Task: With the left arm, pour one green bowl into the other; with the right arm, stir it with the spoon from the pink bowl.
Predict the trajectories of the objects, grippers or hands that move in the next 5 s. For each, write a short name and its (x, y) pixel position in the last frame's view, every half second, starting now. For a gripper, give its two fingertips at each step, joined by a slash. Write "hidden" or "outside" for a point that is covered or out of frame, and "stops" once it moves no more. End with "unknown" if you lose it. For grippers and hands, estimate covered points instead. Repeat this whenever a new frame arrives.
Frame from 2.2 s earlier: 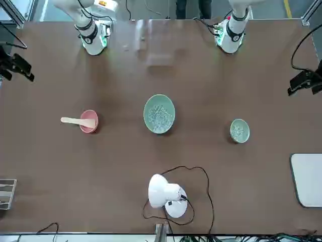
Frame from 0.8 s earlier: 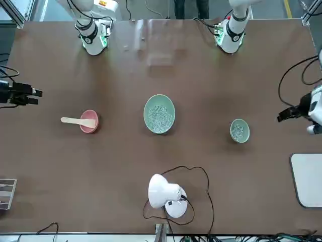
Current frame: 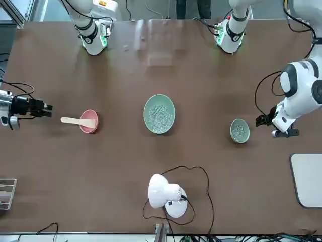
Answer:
small green bowl: (240, 131) (240, 131) (240, 131) (240, 131) (238, 131) (235, 131) (232, 131) (220, 124) (207, 117) (196, 115) (188, 116)
left gripper: (51, 115)/(52, 108) (58, 118)/(60, 113) (63, 121)/(66, 115) (65, 121)/(69, 115) stops
right gripper: (256, 126)/(257, 119) (249, 130)/(250, 125) (245, 133)/(246, 128) (245, 135)/(246, 129) (244, 134)/(244, 128) (241, 131)/(241, 126) (239, 129)/(237, 123) (223, 119)/(221, 115) (206, 115)/(205, 111) (193, 112)/(193, 108) (187, 109)/(189, 106)

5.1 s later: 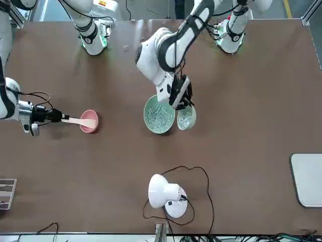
wooden spoon: (79, 122) (75, 120) (69, 117) (65, 114) (65, 113) (65, 113) (65, 113) (65, 112) (66, 108) (71, 106) (83, 103)
small green bowl: (187, 116) (180, 114) (175, 113) (173, 110) (171, 107) (172, 107) (173, 106) (175, 106) (178, 106) (183, 113) (195, 115)
left gripper: (67, 120)/(69, 117) (62, 118)/(64, 115) (56, 116)/(57, 113) (52, 113)/(53, 110) (52, 112)/(53, 109) (52, 111)/(53, 109) (52, 111)/(53, 109) (52, 110)/(54, 107) (53, 105)/(54, 102) (58, 103)/(59, 99) (72, 99)/(73, 96)
right gripper: (185, 108)/(188, 105) (179, 105)/(182, 103) (174, 103)/(177, 101) (171, 101)/(174, 99) (170, 98)/(173, 96) (170, 98)/(173, 96) (171, 97)/(174, 95) (172, 97)/(175, 94) (175, 97)/(178, 95) (180, 103)/(183, 101) (194, 105)/(197, 103)

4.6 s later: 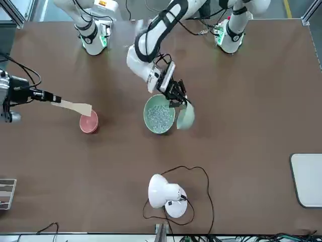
wooden spoon: (72, 106) (86, 102) (104, 98) (125, 92) (144, 89) (158, 91) (156, 99) (154, 107) (153, 111) (158, 113) (158, 115)
small green bowl: (186, 115) (198, 115) (213, 119) (234, 123) (254, 127) (266, 130) (256, 129) (248, 127) (242, 124) (238, 125) (237, 125)
left gripper: (60, 102)/(61, 99) (75, 98)/(76, 95) (95, 94)/(97, 90) (118, 86)/(121, 83) (139, 82)/(141, 81) (154, 84)/(157, 83) (153, 93)/(156, 92) (152, 101)/(155, 100) (151, 104)/(154, 103) (156, 106)/(159, 105) (156, 109)/(158, 108)
right gripper: (183, 105)/(186, 103) (197, 104)/(200, 103) (209, 109)/(212, 108) (230, 116)/(231, 113) (256, 122)/(254, 118) (273, 126)/(270, 123) (263, 126)/(261, 123) (255, 125)/(253, 121) (248, 121)/(246, 118) (245, 122)/(243, 119) (249, 124)/(247, 121)

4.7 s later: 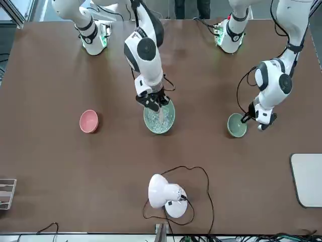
wooden spoon: (160, 114) (156, 116) (151, 118) (158, 114) (157, 118) (152, 117) (140, 111) (121, 107) (103, 107) (92, 105) (85, 105)
left gripper: (158, 107)/(161, 106) (154, 110)/(157, 109) (150, 112)/(152, 111) (156, 107)/(158, 106) (153, 111)/(156, 110) (149, 111)/(152, 109) (136, 105)/(139, 103) (116, 101)/(119, 98) (96, 102)/(98, 99) (84, 101)/(86, 98) (75, 101)/(77, 98)
right gripper: (243, 123)/(242, 119) (253, 125)/(251, 121) (263, 127)/(261, 123) (280, 119)/(278, 115) (286, 103)/(284, 98) (289, 91)/(288, 85) (289, 85)/(289, 76) (287, 84)/(288, 71) (290, 84)/(291, 72) (292, 86)/(293, 73) (293, 86)/(294, 74)

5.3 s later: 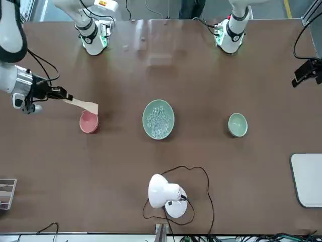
wooden spoon: (81, 105) (76, 105) (76, 107) (77, 110) (77, 111) (77, 113) (77, 114) (78, 117) (79, 119) stops
left gripper: (71, 101)/(73, 97) (65, 100)/(66, 97) (64, 102)/(66, 99) (66, 105)/(67, 102) (66, 107)/(67, 104) (66, 109)/(67, 106) (65, 110)/(67, 107) (66, 111)/(68, 108) (65, 113)/(69, 109) (63, 114)/(68, 109) (63, 115)/(67, 110)

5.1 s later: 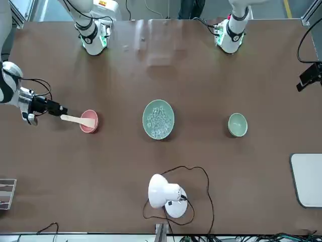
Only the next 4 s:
left gripper: (63, 115)/(67, 110) (62, 118)/(65, 112) (56, 116)/(59, 111) (44, 109)/(46, 104) (32, 102)/(34, 98) (35, 96)/(35, 89) (41, 89)/(41, 80) (43, 82)/(41, 71) (37, 76)/(35, 63)

